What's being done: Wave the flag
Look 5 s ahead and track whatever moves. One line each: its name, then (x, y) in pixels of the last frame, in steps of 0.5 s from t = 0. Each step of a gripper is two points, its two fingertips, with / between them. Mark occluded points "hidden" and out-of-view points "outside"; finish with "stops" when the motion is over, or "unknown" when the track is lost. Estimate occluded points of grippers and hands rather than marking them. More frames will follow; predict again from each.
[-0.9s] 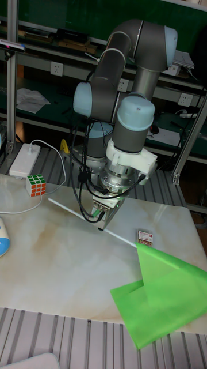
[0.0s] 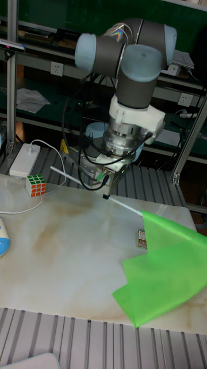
green flag on white pole: (168, 263) (169, 256) (170, 249) (170, 247) (170, 246) (170, 246) (171, 250) (172, 255) (171, 257) (174, 258) (177, 259)
robot gripper: (105, 198)/(107, 195) (104, 195)/(106, 192) (103, 192)/(104, 190) (102, 191)/(103, 188) (101, 189)/(102, 187) (100, 188)/(101, 185) (108, 186)/(110, 184) (117, 184)/(120, 182) (115, 184)/(118, 182) (125, 181)/(128, 179) (136, 179)/(139, 177)

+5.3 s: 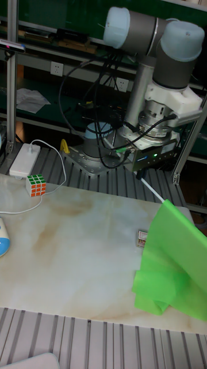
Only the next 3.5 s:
green flag on white pole: (177, 260) (173, 253) (171, 250) (170, 255) (169, 260) (167, 266) (166, 274) (164, 281)
robot gripper: (138, 179)/(142, 177) (116, 183)/(118, 181) (105, 185)/(107, 182) (111, 184)/(113, 181) (116, 182)/(119, 180) (116, 184)/(121, 181) (112, 187)/(120, 184) (107, 191)/(119, 186)

